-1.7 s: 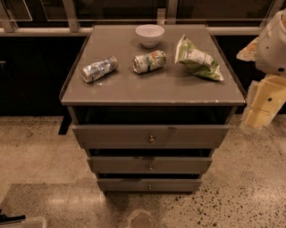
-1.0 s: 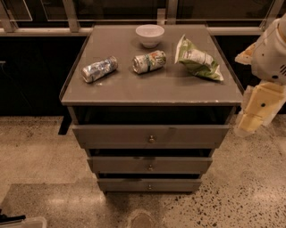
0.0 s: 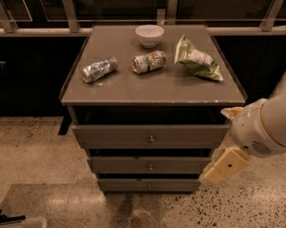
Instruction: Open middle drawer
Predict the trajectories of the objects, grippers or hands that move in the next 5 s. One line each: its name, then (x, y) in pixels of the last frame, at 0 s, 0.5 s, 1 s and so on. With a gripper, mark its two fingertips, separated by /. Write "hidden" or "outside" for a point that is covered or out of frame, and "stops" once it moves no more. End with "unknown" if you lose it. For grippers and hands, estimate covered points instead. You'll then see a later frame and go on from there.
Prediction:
robot gripper: (222, 111)/(203, 181) (227, 128)/(208, 195) (232, 144)/(213, 208) (231, 163)/(210, 218) (230, 183)/(208, 226) (226, 182)/(212, 226) (215, 179)/(216, 226) (202, 178)/(210, 226) (201, 179)/(209, 226) (198, 181)/(204, 226) (200, 181)/(201, 226)

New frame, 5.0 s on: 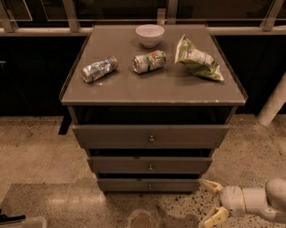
robot gripper: (200, 181)/(201, 226) (197, 183)/(197, 222) (193, 191)/(194, 212) (191, 196)/(192, 201) (192, 191)/(193, 195) (193, 182)/(193, 185) (192, 173)/(191, 176) (191, 167)/(190, 171) (189, 164)/(188, 167) (188, 158)/(186, 161) (188, 153)/(186, 156)

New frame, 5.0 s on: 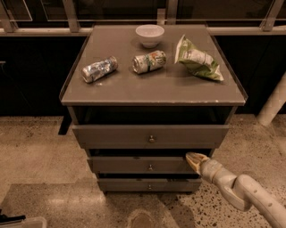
robot gripper: (188, 153)/(186, 156) (186, 151)/(184, 154) (185, 149)/(183, 152) (183, 149)/(181, 152) (183, 151)/(181, 153) (184, 152)/(182, 155) (185, 154)/(184, 156) (185, 153)/(183, 155) (184, 150)/(183, 153) (183, 150)/(182, 153) (181, 153)/(180, 156)

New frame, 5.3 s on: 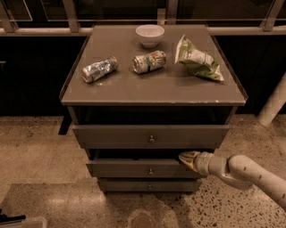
gray wooden drawer with knob: (150, 163) (150, 165) (150, 167) (150, 167) (150, 167) (150, 168) (149, 171) (149, 174) (150, 178) (150, 180) (150, 180)
robot gripper: (180, 155)/(179, 157) (180, 157)/(180, 159) (181, 159)/(180, 162) (180, 158)/(179, 161) (177, 158)/(176, 161) (179, 160)/(178, 163) (180, 163)/(179, 166) (181, 170)/(181, 173) (183, 177)/(182, 180) (184, 181)/(183, 184) (186, 178)/(185, 181)

